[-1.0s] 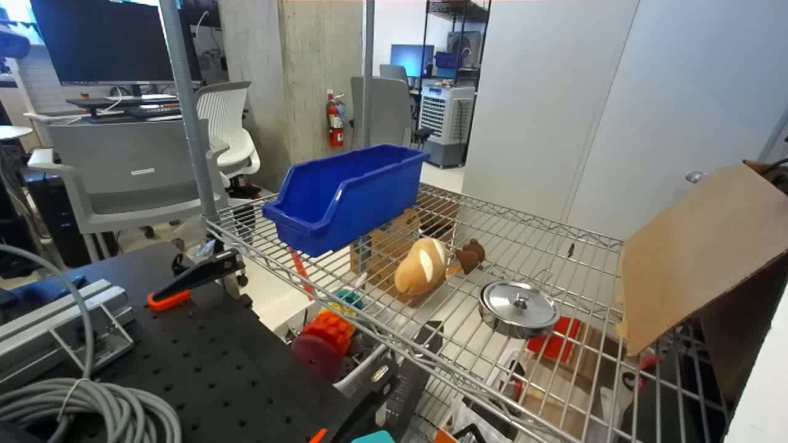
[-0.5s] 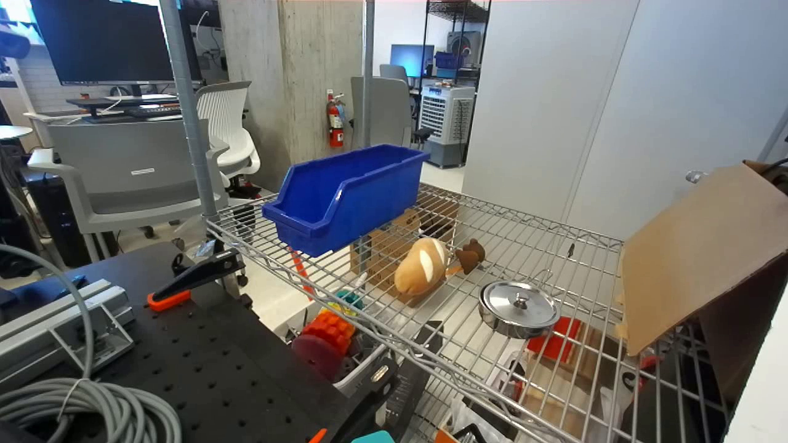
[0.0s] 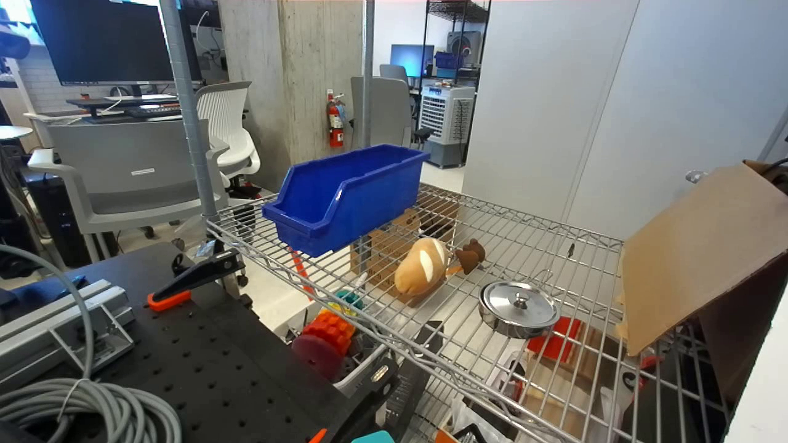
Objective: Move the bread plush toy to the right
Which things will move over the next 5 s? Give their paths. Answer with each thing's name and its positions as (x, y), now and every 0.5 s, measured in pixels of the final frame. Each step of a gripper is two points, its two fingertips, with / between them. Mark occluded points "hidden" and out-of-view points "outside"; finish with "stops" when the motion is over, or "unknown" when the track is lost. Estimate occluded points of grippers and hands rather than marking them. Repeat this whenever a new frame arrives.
tan bread plush toy: (421, 267) (421, 267) (421, 267) (421, 267) (421, 267) (421, 267) (421, 252) (449, 207) (518, 195) (554, 238) (589, 282)
gripper: outside outside (444, 140)/(373, 131) (457, 230)/(396, 211) (450, 271)/(401, 250) (434, 272)/(403, 258) (420, 267)/(411, 264) (452, 201)/(447, 201) (533, 193)/(527, 192) (586, 223)/(579, 223) (613, 285)/(605, 285)

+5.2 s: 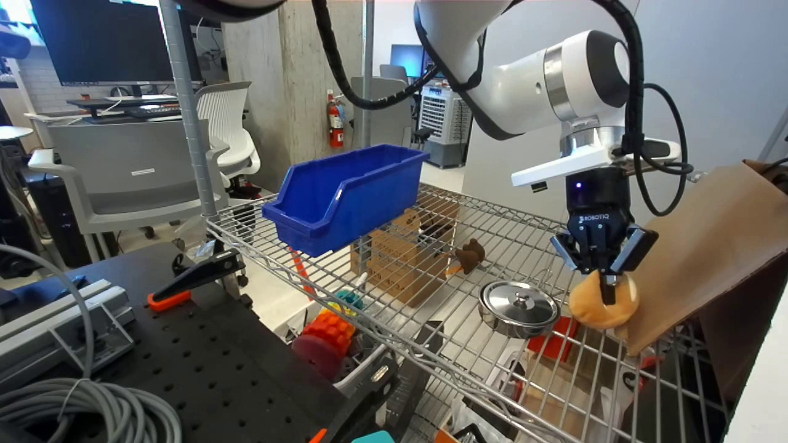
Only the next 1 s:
tan bread plush toy: (603, 299) (609, 277) (584, 302)
gripper: (608, 303)/(601, 302) (631, 276)/(596, 275) (648, 233)/(581, 237)

